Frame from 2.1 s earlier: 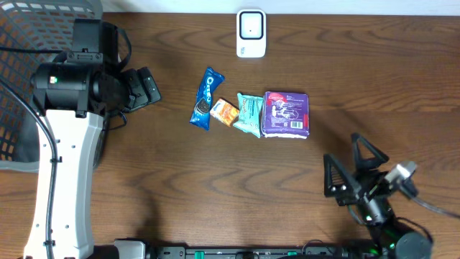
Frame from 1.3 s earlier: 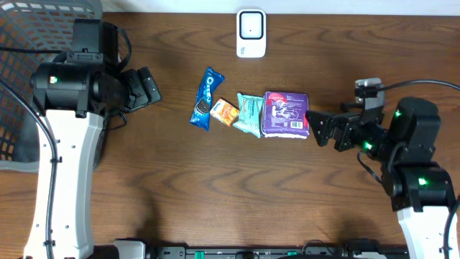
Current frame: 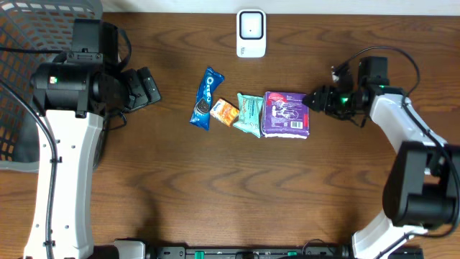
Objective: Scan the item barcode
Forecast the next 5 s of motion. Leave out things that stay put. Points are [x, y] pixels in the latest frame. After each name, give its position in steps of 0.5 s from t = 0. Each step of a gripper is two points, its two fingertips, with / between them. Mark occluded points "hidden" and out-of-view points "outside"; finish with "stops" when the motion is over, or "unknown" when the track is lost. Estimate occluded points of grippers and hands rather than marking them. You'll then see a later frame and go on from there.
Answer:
purple and red packet: [286, 114] [288, 115] [320, 110] [382, 110] [383, 113] [359, 117] [350, 119] [351, 113] [357, 94] stops
right gripper: [304, 103]/[303, 99] [300, 109]/[300, 106] [328, 108]/[329, 103] [370, 112]/[372, 105] [348, 124]/[348, 117] [332, 112]/[332, 106] [336, 117]/[338, 109] [341, 133]/[343, 121] [349, 117]/[351, 106] [349, 110]/[351, 99] [298, 96]/[299, 87]

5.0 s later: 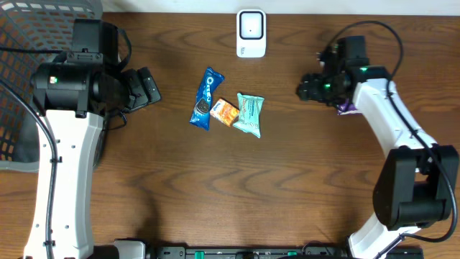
mint green wipes pack: [249, 114] [249, 114] [243, 119] [244, 119] [244, 119] [244, 119] [243, 118] [245, 110] [247, 101] [258, 112] [280, 120]
small orange tissue pack: [224, 112] [224, 112] [220, 116] [220, 116] [220, 116] [220, 118] stops
right gripper: [298, 96]/[299, 87] [255, 108]/[256, 101] [248, 116]/[250, 108] [259, 112]/[261, 104] [234, 134]/[233, 121] [232, 139]/[234, 128] [230, 144]/[234, 135] [237, 128]/[240, 122] [247, 107]/[248, 104] [257, 116]/[258, 114] [288, 120]/[288, 117]

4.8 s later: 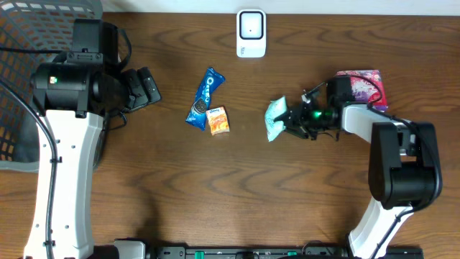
mint green wipes pack: [276, 119] [286, 123] [286, 123] [287, 124] [301, 134] [301, 134] [299, 128] [303, 127] [299, 122] [293, 115] [287, 108]
right gripper: [276, 122]/[275, 119] [305, 118]/[306, 114] [289, 120]/[290, 111] [282, 122]/[284, 112] [297, 124]/[298, 117] [295, 132]/[297, 122] [294, 119]/[295, 112] [302, 110]/[303, 103] [302, 113]/[303, 105] [300, 118]/[301, 110] [298, 124]/[299, 115]

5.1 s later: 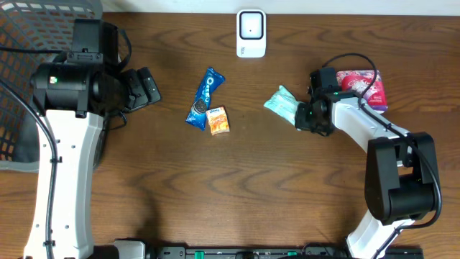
purple and red packet: [360, 92] [360, 92] [360, 92] [360, 92] [360, 93] [349, 81] [286, 35] [256, 14] [264, 15] [345, 37] [394, 59]
right gripper: [298, 125]/[298, 117] [309, 114]/[311, 104] [344, 101]/[346, 92] [387, 87]/[390, 79] [365, 91]/[364, 88] [359, 84]/[359, 81] [296, 40]/[295, 36] [265, 27]/[266, 17] [272, 29]/[274, 18] [352, 44]/[354, 36] [403, 66]/[404, 58]

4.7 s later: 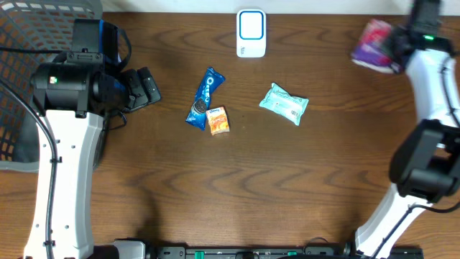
purple and red packet: [377, 46] [406, 67] [435, 89] [448, 100] stops
right gripper: [385, 50]/[386, 43] [415, 76]/[416, 68] [446, 102]/[446, 92] [457, 112]/[456, 96] outside [305, 68]/[304, 63] [297, 79]/[296, 74] [286, 94]/[285, 89] [284, 111]/[285, 106] [286, 103]/[286, 99] [284, 105]/[285, 101]

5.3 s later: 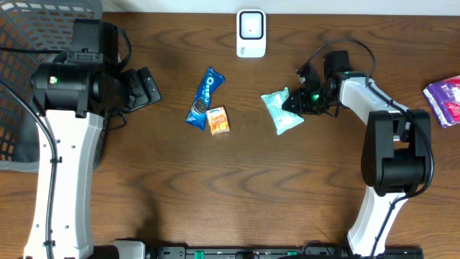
mint green wipes pack: [282, 110] [301, 108] [316, 106] [316, 106] [316, 106] [316, 106] hidden hidden hidden hidden hidden
right gripper: [282, 109]/[284, 105] [300, 103]/[300, 96] [306, 101]/[305, 92] [302, 105]/[301, 94] [295, 119]/[292, 110] [296, 127]/[294, 118] [297, 130]/[297, 120] [299, 131]/[299, 121] [298, 128]/[298, 118] [301, 119]/[301, 112] [303, 111]/[303, 105]

